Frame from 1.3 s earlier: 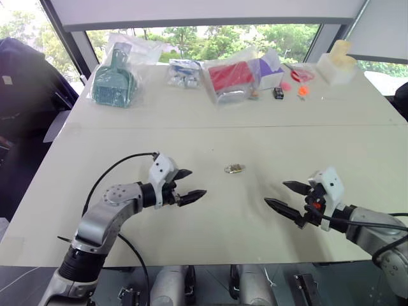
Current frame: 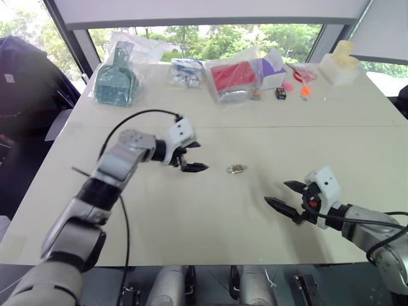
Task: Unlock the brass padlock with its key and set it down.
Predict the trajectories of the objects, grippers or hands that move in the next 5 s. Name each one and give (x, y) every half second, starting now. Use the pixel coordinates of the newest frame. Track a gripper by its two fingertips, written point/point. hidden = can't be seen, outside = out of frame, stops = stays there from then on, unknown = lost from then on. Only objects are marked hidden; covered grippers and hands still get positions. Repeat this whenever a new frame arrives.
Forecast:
brass padlock: (235, 169) (237, 169) (237, 170) (236, 169) (237, 170) (238, 160) (250, 139) (255, 133) (256, 129) (256, 125) (257, 121)
small silver key: (245, 167) (247, 167) (247, 168) (247, 168) (247, 169) (248, 159) (263, 137) (267, 131) (268, 126) (269, 121) (270, 118)
left gripper: (201, 145)/(208, 167) (233, 154)/(238, 175) (245, 162)/(247, 176) (240, 161)/(243, 176) (239, 163)/(242, 175) (240, 155)/(243, 164) (254, 133)/(256, 145) (260, 127)/(262, 139) (260, 122)/(262, 135) (261, 117)/(262, 130) (262, 113)/(262, 126)
right gripper: (283, 182)/(264, 198) (288, 179)/(266, 193) (291, 178)/(268, 192) (290, 177)/(267, 191) (288, 179)/(266, 193) (288, 169)/(266, 175) (275, 132)/(271, 138) (267, 123)/(268, 129) (267, 120)/(267, 125) (268, 115)/(268, 121) (270, 116)/(270, 121)

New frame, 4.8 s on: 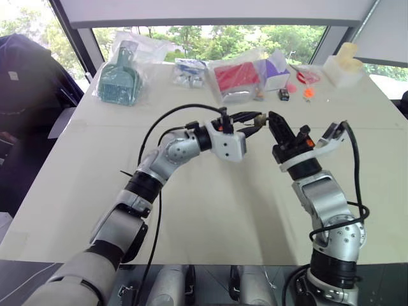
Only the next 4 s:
brass padlock: (257, 121) (256, 120) (261, 127) (261, 129) (260, 131) (258, 133) (257, 135) (254, 138) (245, 152)
small silver key: (269, 119) (270, 118) (279, 124) (278, 126) (276, 129) (274, 131) (272, 133) (268, 136) (256, 152)
left gripper: (262, 113)/(261, 126) (262, 113)/(263, 126) (269, 119)/(267, 134) (268, 121)/(267, 136) (265, 113)/(264, 136) (260, 106)/(260, 135) (255, 99)/(256, 134) (249, 91)/(256, 123) (206, 130)/(214, 154)
right gripper: (270, 112)/(269, 118) (271, 122)/(272, 126) (262, 121)/(262, 128) (262, 126)/(261, 130) (260, 128)/(261, 133) (258, 130)/(260, 136) (256, 133)/(259, 139) (252, 136)/(254, 142) (245, 152)/(247, 156)

